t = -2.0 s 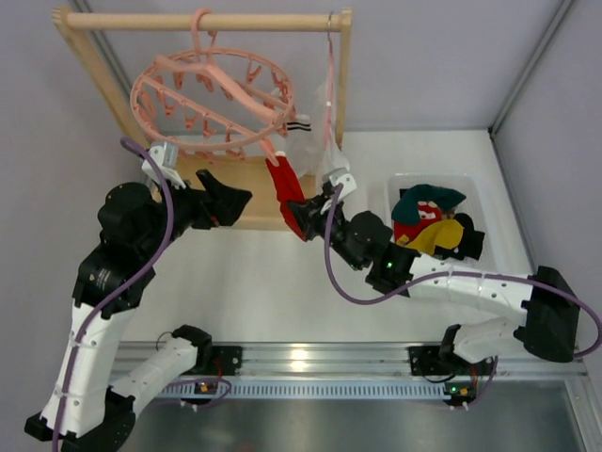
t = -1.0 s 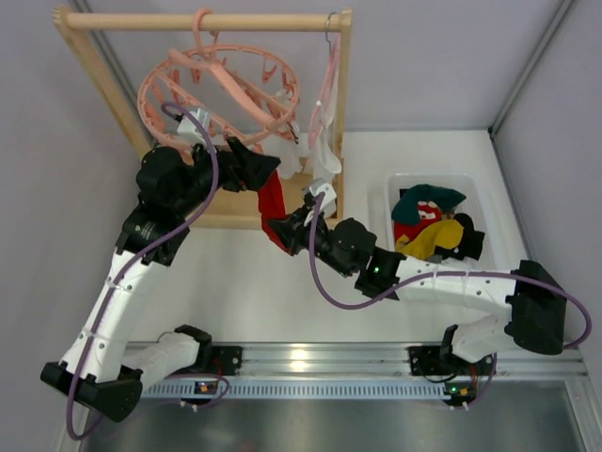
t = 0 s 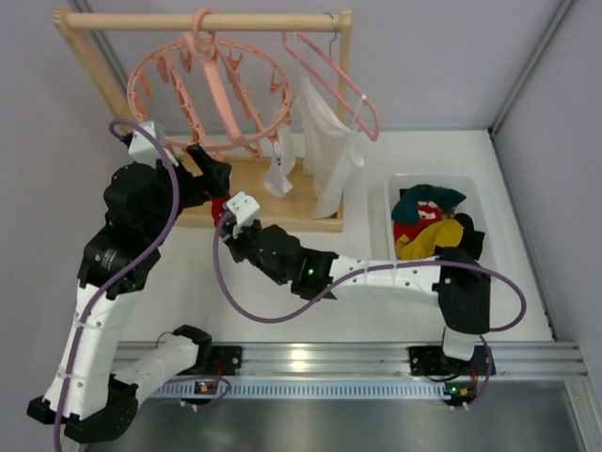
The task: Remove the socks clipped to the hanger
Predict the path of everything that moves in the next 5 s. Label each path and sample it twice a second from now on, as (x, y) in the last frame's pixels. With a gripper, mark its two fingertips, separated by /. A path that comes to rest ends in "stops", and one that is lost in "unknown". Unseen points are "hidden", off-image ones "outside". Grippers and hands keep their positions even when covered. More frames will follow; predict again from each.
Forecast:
red sock: (222, 213) (208, 207) (195, 209) hidden hidden (209, 257) (278, 258) (369, 241) (405, 245) (412, 241) (417, 236)
white sock with black stripes: (277, 172) (291, 188) (265, 177) (279, 186) (268, 189) (269, 189) (276, 187) (274, 185) (279, 187) stops
plain white sock: (286, 144) (297, 149) (287, 151) (296, 154) (291, 151) (292, 157) (296, 148) (295, 154) (294, 147) stops
robot's left gripper: (192, 173)/(228, 164) (177, 175)/(218, 167) (168, 173)/(210, 168) (178, 164)/(214, 160) (176, 162)/(200, 159) (186, 158)/(191, 157) (159, 168)/(190, 160) (153, 219)/(195, 209) (166, 251)/(204, 243) (170, 248)/(208, 240) (172, 248)/(210, 240)
robot's right gripper: (218, 227)/(219, 227) (206, 225)/(206, 225) (190, 225)/(190, 225) (188, 227)/(189, 226) (189, 230)/(190, 230) (194, 252)/(194, 252) (272, 256)/(272, 256) (364, 224)/(364, 224) (399, 219)/(424, 218) (360, 221)/(391, 213) (277, 238)/(307, 218)

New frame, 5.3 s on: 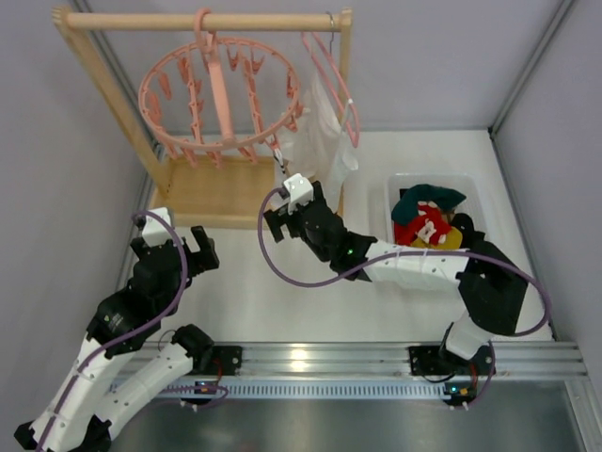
white sock with black stripes: (281, 182) (277, 180) (267, 186) (247, 201) (227, 215) (223, 226) (222, 235) (227, 248) (268, 261) (325, 247) (435, 264)
plain white sock: (299, 149) (298, 148) (294, 153) (285, 165) (276, 176) (276, 178) (281, 181) (280, 178) (282, 176) (285, 174) (286, 166)
robot's left gripper: (174, 247)/(211, 240) (173, 248)/(210, 240) (182, 186)/(221, 179) (190, 167)/(232, 161) (191, 169)/(234, 162) (203, 172)/(242, 167) (210, 168)/(241, 164) (216, 162)/(229, 160) (210, 162)/(226, 160) (179, 194)/(219, 186) (180, 228)/(218, 223)
robot's right gripper: (270, 214)/(300, 195) (278, 194)/(280, 192) (256, 215)/(256, 214) (223, 236)/(224, 236) (215, 243)/(215, 243) (218, 250)/(218, 249) (217, 253)/(218, 253) (219, 257)/(219, 256) (245, 261)/(245, 261) (367, 230)/(367, 230) (427, 237)/(443, 240)

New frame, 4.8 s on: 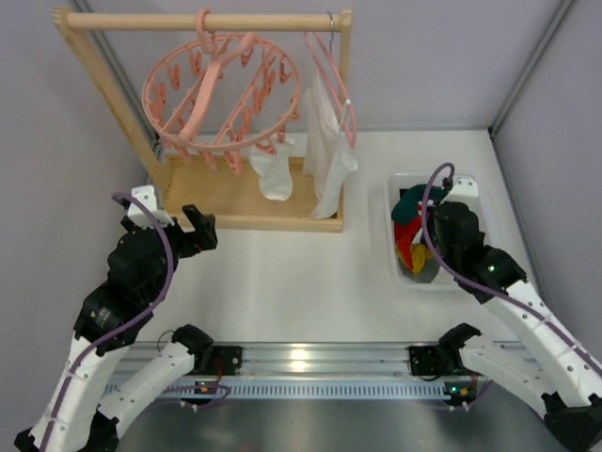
plain white sock: (272, 169) (289, 164) (283, 164) (295, 162) (289, 156) (288, 153) (287, 149) (290, 159) (284, 173) (256, 193) (235, 206)
robot's left gripper: (174, 221)/(212, 215) (186, 237)/(223, 232) (183, 239)/(220, 233) (183, 239)/(220, 233) (185, 240)/(221, 234) (185, 240)/(221, 234) (186, 240)/(223, 234) (188, 240)/(224, 235) (188, 240)/(225, 236) (179, 216)/(213, 217) (183, 161)/(225, 155)
robot's right gripper: (429, 220)/(430, 220) (418, 234)/(453, 242) (397, 220)/(427, 221) (311, 245)/(332, 229) (276, 200)/(301, 187) (291, 176)/(319, 166) (292, 167)/(319, 157) (287, 164)/(304, 154) (286, 177)/(286, 177) (251, 205)/(252, 205) (220, 220)/(220, 220)

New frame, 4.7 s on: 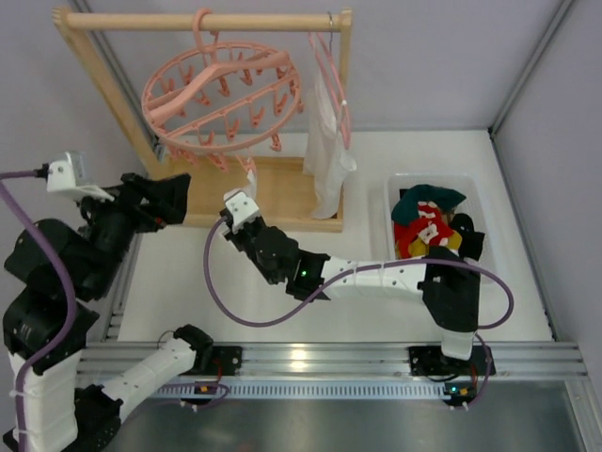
plain white sock: (243, 201) (228, 211) (226, 215) (226, 218) (253, 238) (303, 250) (364, 254) (422, 262) (428, 255) stops
robot's left gripper: (149, 179)/(188, 173) (190, 166)/(232, 161) (196, 172)/(234, 168) (212, 167)/(236, 163) (220, 162)/(229, 160) (193, 189)/(232, 181) (174, 238)/(210, 231) (177, 242)/(213, 234) (172, 241)/(209, 231) (171, 245)/(208, 238) (165, 236)/(204, 236)
robot's right gripper: (229, 210)/(230, 210) (220, 232)/(221, 232) (220, 235)/(220, 235) (220, 240)/(220, 240) (227, 251)/(227, 251) (299, 238)/(299, 238) (411, 217)/(411, 217) (415, 239)/(447, 246) (418, 212)/(455, 218) (433, 221)/(475, 224) (458, 235)/(502, 237)

